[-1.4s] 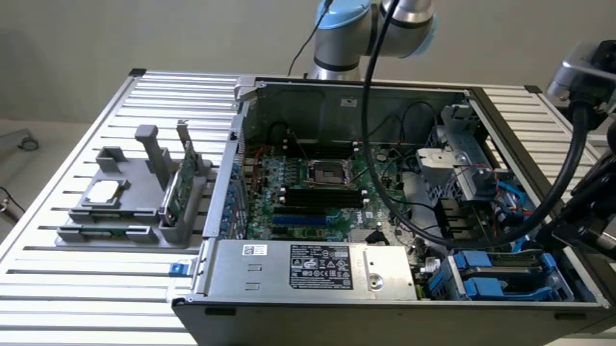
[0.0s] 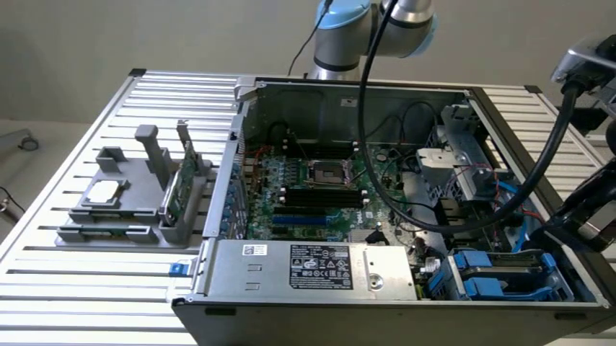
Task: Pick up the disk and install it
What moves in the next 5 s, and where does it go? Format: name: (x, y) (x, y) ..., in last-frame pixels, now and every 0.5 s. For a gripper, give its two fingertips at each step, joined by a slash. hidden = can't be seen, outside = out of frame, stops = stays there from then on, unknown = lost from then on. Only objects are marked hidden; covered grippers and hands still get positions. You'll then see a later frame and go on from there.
gripper: (533, 247)/(533, 247) (531, 247)/(530, 247) (529, 246)/(528, 247) (528, 246)/(528, 246) (529, 245)/(528, 246) (529, 245)/(529, 246) (532, 245)/(526, 246) (541, 244)/(519, 247) (546, 244)/(516, 246) (547, 246)/(516, 246) (548, 249)/(516, 246)

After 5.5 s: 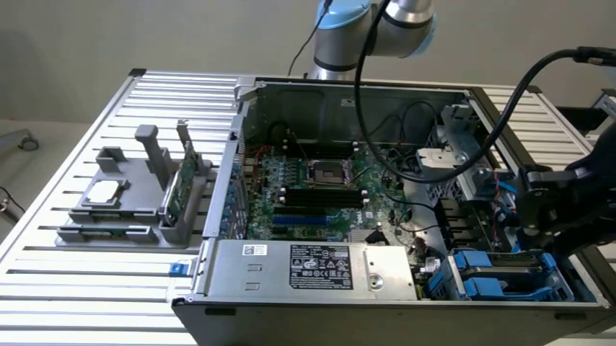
gripper: (549, 252)/(516, 246) (549, 255)/(516, 247) (548, 259)/(515, 248) (547, 263)/(514, 250) (540, 265)/(517, 254) stops

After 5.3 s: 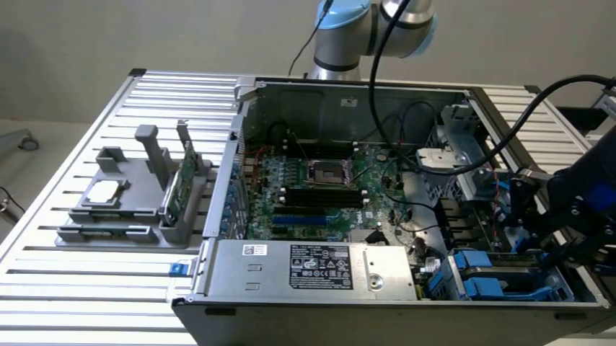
gripper: (538, 265)/(517, 251) (539, 263)/(519, 249) (540, 260)/(520, 246) (541, 258)/(521, 244) (541, 256)/(521, 243) (540, 254)/(521, 241) (539, 252)/(521, 238) stops

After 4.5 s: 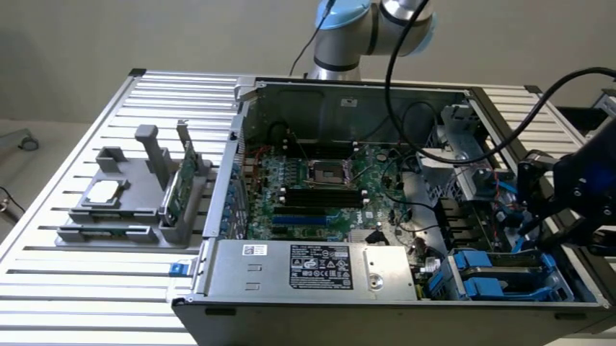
gripper: (538, 248)/(520, 234) (540, 247)/(521, 234) (539, 247)/(521, 234) (532, 243)/(526, 238) (530, 243)/(524, 238) (528, 242)/(523, 238) (528, 241)/(523, 237) (527, 237)/(521, 233) (523, 236)/(517, 232) stops

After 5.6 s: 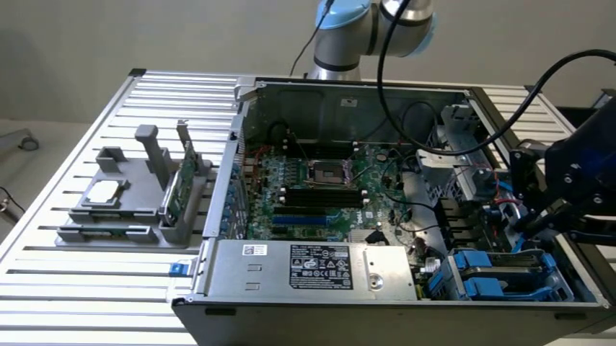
gripper: (520, 235)/(515, 231) (519, 235)/(514, 231) (519, 235)/(514, 231) (519, 236)/(514, 231) (519, 236)/(514, 231) (517, 236)/(512, 231) (518, 240)/(513, 235) (522, 248)/(517, 243) stops

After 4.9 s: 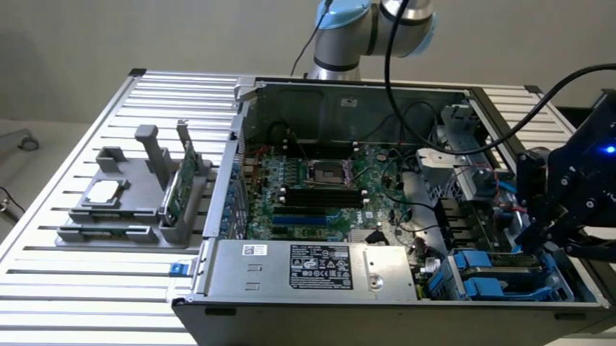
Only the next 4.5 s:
gripper: (524, 252)/(519, 247) (523, 253)/(519, 247) (523, 253)/(519, 248) (521, 255)/(517, 250) (517, 258)/(514, 252) (517, 258)/(513, 252) (513, 257)/(510, 251) stops

